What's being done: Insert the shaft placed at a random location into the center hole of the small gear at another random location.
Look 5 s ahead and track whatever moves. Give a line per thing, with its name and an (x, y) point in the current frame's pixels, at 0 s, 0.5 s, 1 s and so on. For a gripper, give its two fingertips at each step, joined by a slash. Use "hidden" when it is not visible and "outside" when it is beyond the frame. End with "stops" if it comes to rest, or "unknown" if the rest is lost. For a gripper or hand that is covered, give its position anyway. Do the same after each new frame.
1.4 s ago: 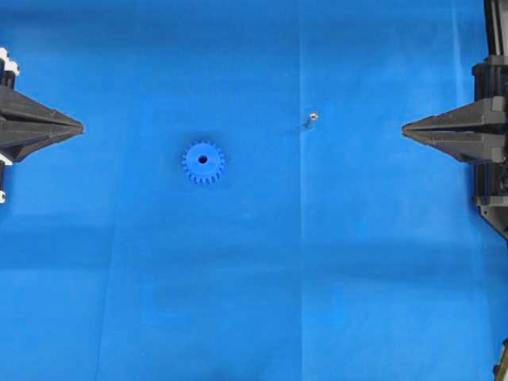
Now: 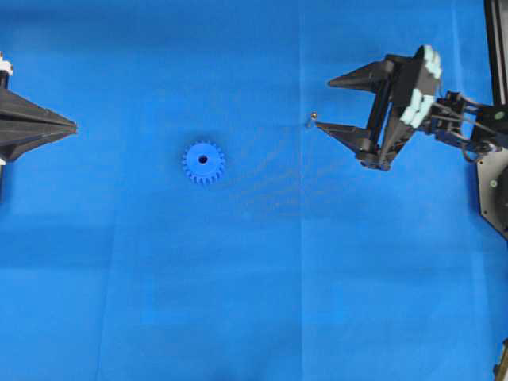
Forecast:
small metal shaft: (312, 119) (312, 119) (313, 116) (308, 113) (275, 117) (242, 121) (207, 126) (200, 140) (199, 154) (198, 151) (202, 145)
robot's right gripper: (318, 119)/(334, 80) (307, 125)/(323, 91) (312, 111)/(314, 107) (318, 106)/(320, 102) (323, 102)/(324, 98) (261, 113)/(263, 109) (201, 122)/(203, 117) (193, 129)/(194, 124) (194, 151)/(196, 147) (193, 148)/(195, 144) (197, 140)/(198, 135)

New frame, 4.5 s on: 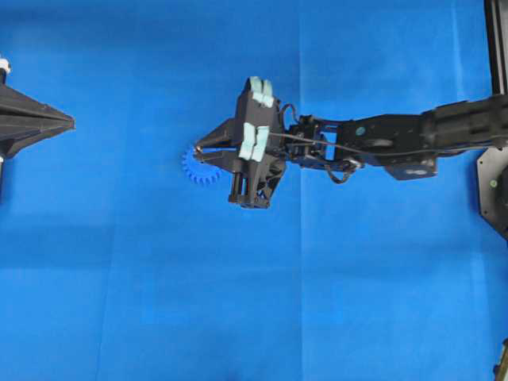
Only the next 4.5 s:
robot's right gripper: (193, 148)/(194, 144) (197, 140)/(198, 135) (198, 149)/(199, 144) (199, 152)/(200, 147) (197, 155)/(198, 150) (194, 167)/(204, 136) (202, 156)/(214, 115) (245, 139)/(255, 93) (292, 137)/(300, 91) (293, 137)/(301, 90)

